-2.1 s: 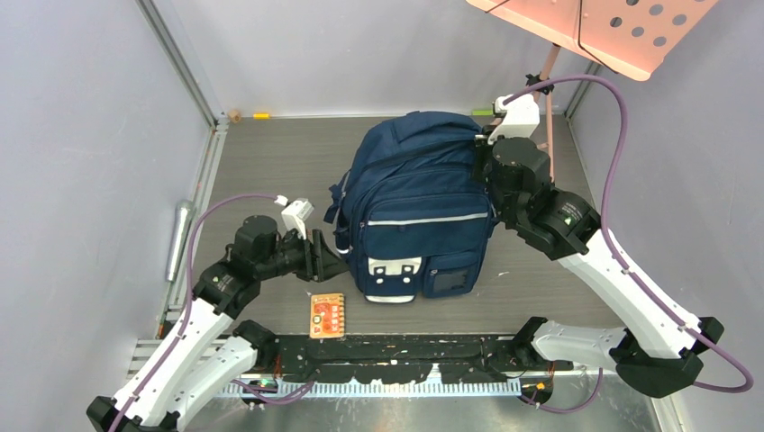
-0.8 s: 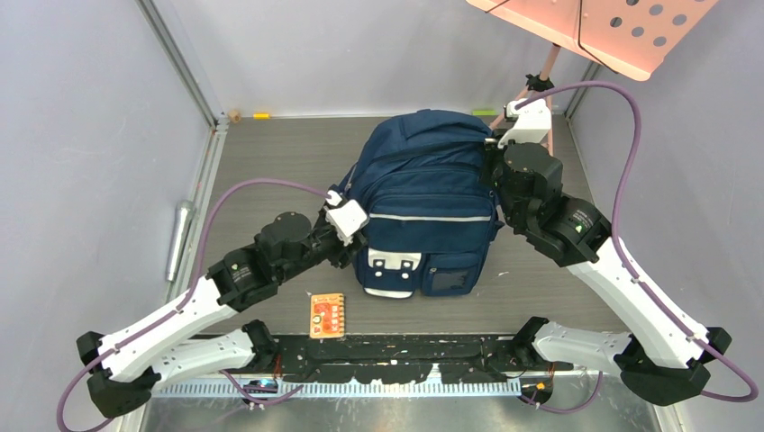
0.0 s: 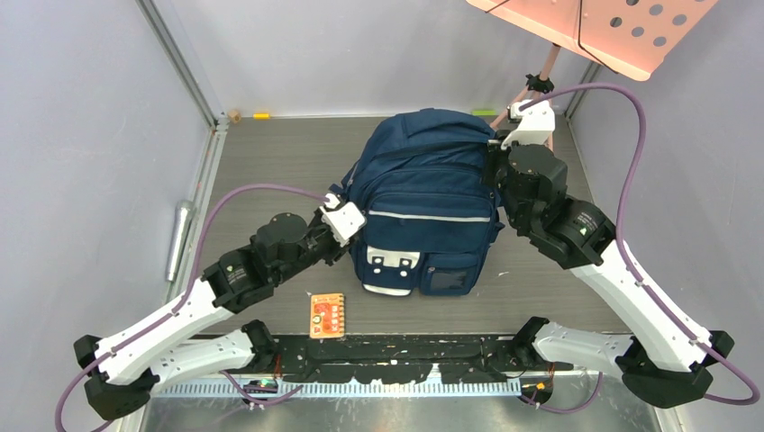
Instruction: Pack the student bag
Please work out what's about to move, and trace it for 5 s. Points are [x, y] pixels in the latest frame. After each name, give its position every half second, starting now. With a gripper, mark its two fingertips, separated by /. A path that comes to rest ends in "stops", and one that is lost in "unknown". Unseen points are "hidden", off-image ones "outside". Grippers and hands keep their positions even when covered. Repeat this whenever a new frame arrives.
navy blue backpack: [424, 202] [427, 202] [431, 202] [437, 203] [438, 203] [435, 204] [424, 208] [413, 211] [409, 206] stops
robot's left gripper: [351, 220]/[359, 231] [358, 220]/[366, 230] [368, 217]/[373, 223] [379, 220]/[385, 227] [377, 222]/[380, 224] [373, 225]/[375, 227] [358, 217]/[364, 222] [339, 201]/[367, 222] [335, 174]/[368, 186] [340, 161]/[367, 168] [366, 176]/[368, 177]
robot's right gripper: [491, 147]/[492, 147] [495, 149]/[497, 149] [501, 150]/[502, 150] [505, 150]/[507, 150] [506, 149]/[508, 150] [502, 149]/[504, 149] [491, 151]/[501, 151] [472, 150]/[474, 150] [462, 145]/[462, 145] [461, 145]/[461, 145] [449, 137]/[449, 137]

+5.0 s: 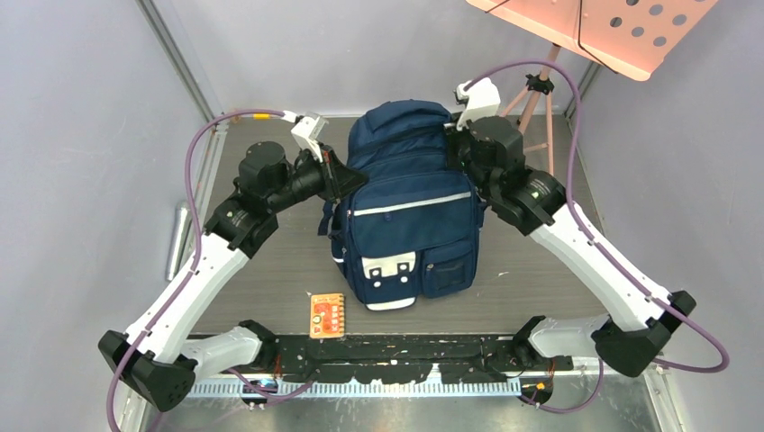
navy blue backpack: [406, 204] [393, 195] [383, 186] [390, 186] [390, 186] [390, 187] [392, 187] [393, 187] stops
robot's left gripper: [366, 176]/[368, 177] [346, 173]/[348, 174] [347, 168]/[349, 169] [363, 165]/[364, 165] [361, 164]/[363, 164] [361, 165]/[363, 166] [364, 168]/[365, 169] [368, 168]/[370, 169] [372, 170]/[373, 172] stops
robot's right gripper: [447, 135]/[447, 135] [402, 104]/[402, 104] [384, 95]/[402, 90] [424, 139]/[443, 141] [350, 236]/[364, 233] [344, 233]/[356, 231] [358, 225]/[369, 224] [365, 220]/[372, 220] [375, 216]/[380, 216] [374, 213]/[378, 212] [369, 208]/[380, 206]

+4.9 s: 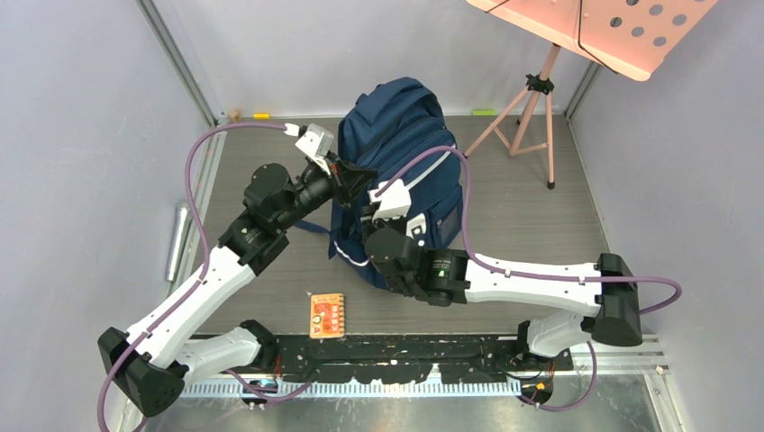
robot's left gripper: [375, 170]/[377, 171] [376, 170]/[377, 171] [378, 172]/[379, 173] [362, 167]/[376, 182] [377, 179]/[391, 192] [402, 188]/[405, 191] [399, 189]/[399, 190] [398, 201]/[399, 202] [379, 201]/[380, 202] stops
robot's right gripper: [369, 208]/[380, 205] [376, 206]/[376, 206] [379, 201]/[379, 201] [401, 181]/[401, 181] [411, 181]/[411, 181] [420, 181]/[420, 181] [413, 167]/[416, 167] [448, 96]/[453, 99] [401, 169]/[432, 144] [401, 207]/[416, 166] [385, 211]/[391, 171]

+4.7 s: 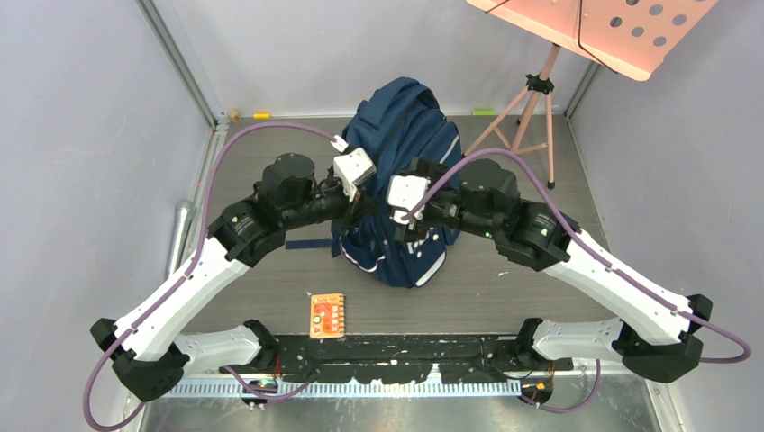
robot's left gripper: [377, 206]/[378, 206] [377, 206]/[377, 207] [376, 205]/[376, 206] [375, 204]/[376, 204] [367, 200]/[368, 201] [359, 195]/[360, 195] [349, 184]/[350, 185] [350, 186]/[351, 187] stops
robot's right gripper: [390, 213]/[400, 171] [387, 200]/[392, 169] [384, 189]/[386, 175] [384, 177]/[384, 176] [394, 152]/[396, 150] [436, 126]/[438, 125] [471, 122]/[472, 122] [477, 149]/[478, 149] [478, 153]/[492, 160] [443, 128]/[469, 125] [405, 155]/[426, 143]

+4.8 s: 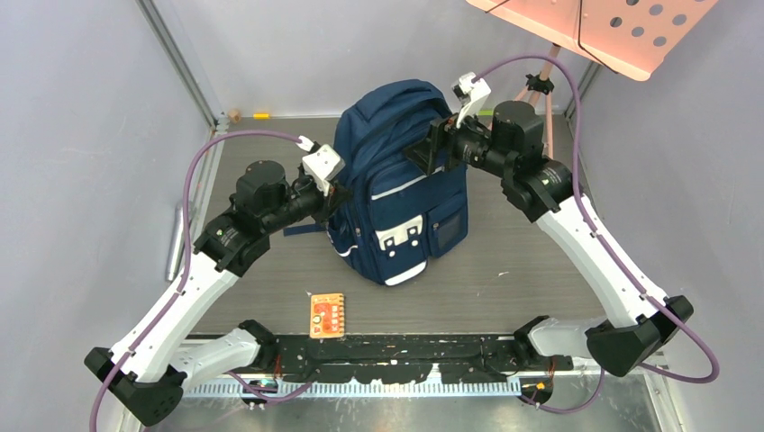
small orange notebook: [327, 315] [327, 315] [327, 315] [327, 315] [328, 315] [329, 315] [331, 316] [330, 315] [343, 258] [374, 181] [414, 164]
robot's left gripper: [350, 191]/[351, 192] [350, 190]/[351, 191] [323, 191]/[350, 205] [296, 267]/[330, 265] [308, 310]/[341, 306] [312, 310]/[347, 309] [316, 309]/[351, 310] [320, 307]/[345, 310] [325, 258]/[351, 264] [387, 151]/[417, 168] [412, 152]/[441, 165]
robot's right gripper: [404, 152]/[426, 139] [415, 187]/[435, 172] [420, 206]/[440, 193] [421, 196]/[442, 184] [420, 193]/[444, 180] [419, 193]/[443, 179] [418, 193]/[442, 179] [418, 192]/[442, 179] [422, 193]/[446, 180] [428, 193]/[453, 179] [434, 192]/[460, 179]

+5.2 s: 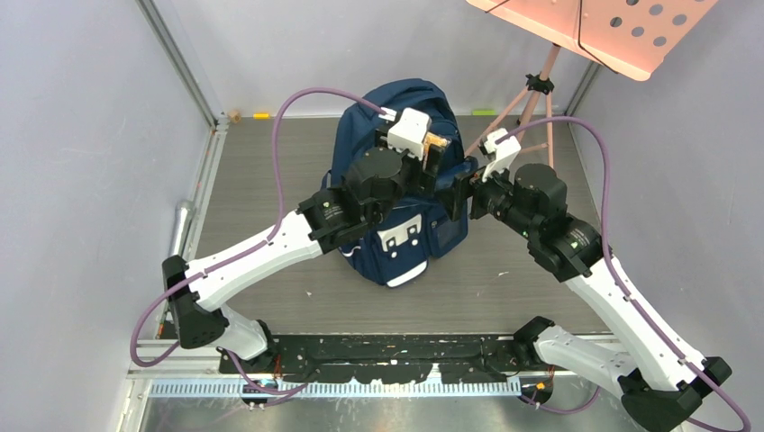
small orange notebook: [433, 155] [433, 161] [437, 151] [431, 152] [428, 159] [426, 175] [430, 175] [429, 175] [427, 174] [426, 173] hidden
robot's left gripper: [408, 146]/[437, 157] [406, 152]/[442, 167] [405, 148]/[445, 170] [406, 172]/[438, 203] [420, 198]/[423, 201] [408, 187]/[423, 204] [367, 155]/[405, 182] [337, 155]/[375, 173] [351, 164]/[378, 177] [360, 170]/[373, 177] [353, 167]/[354, 168]
robot's right gripper: [438, 192]/[465, 179] [443, 193]/[471, 181] [450, 171]/[484, 160] [433, 162]/[462, 151] [426, 164]/[444, 155] [443, 143]/[471, 135] [475, 135]/[497, 147] [461, 129]/[475, 143] [450, 134]/[457, 141] [458, 127]/[458, 127] [467, 133]/[479, 137]

